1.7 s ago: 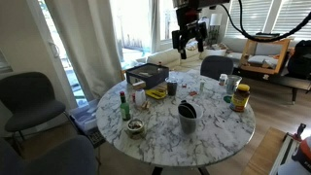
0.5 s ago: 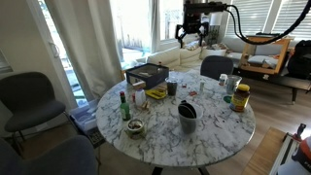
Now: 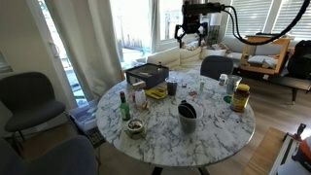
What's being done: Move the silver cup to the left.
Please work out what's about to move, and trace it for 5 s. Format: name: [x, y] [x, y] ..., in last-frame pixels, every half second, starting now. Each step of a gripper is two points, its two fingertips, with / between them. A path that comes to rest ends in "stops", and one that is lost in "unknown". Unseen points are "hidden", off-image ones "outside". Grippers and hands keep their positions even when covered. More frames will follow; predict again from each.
gripper: [199, 46]/[182, 47] [184, 51]/[168, 48] [175, 57]/[162, 54] [175, 56]/[161, 52] [169, 65]/[158, 60] [168, 67]/[158, 63] [183, 65]/[172, 63] [210, 66]/[198, 67] [214, 71]/[204, 69] [213, 74]/[203, 71] [226, 72]/[213, 72]

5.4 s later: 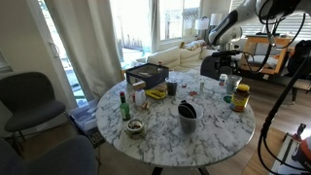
silver cup: [233, 85] [233, 85] [233, 85] [233, 85] [233, 85] [233, 85] [233, 84] [233, 83] [222, 80] [208, 73] [195, 74]
gripper: [233, 74]/[220, 75] [234, 78]/[221, 78] [233, 78]/[220, 79] [233, 74]/[220, 76] [230, 75]/[222, 76] [234, 76]/[223, 78] [232, 78]/[227, 79] [230, 78]/[229, 79] [217, 74]/[216, 74] [204, 54]/[204, 54] [193, 66]/[192, 67]

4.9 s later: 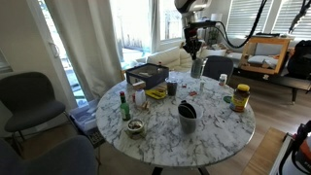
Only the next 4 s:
silver cup: [197, 68] [192, 81] [196, 81] [201, 87] [196, 98] [200, 100] [199, 101] [196, 103] [196, 103]
gripper: [195, 59]/[195, 60] [188, 74]/[187, 74] [194, 72]/[193, 72] [195, 80]/[194, 80] [189, 92]/[188, 92] [193, 93]/[192, 93] [192, 94]/[191, 94] [193, 95]/[187, 95] [196, 78]/[182, 80]

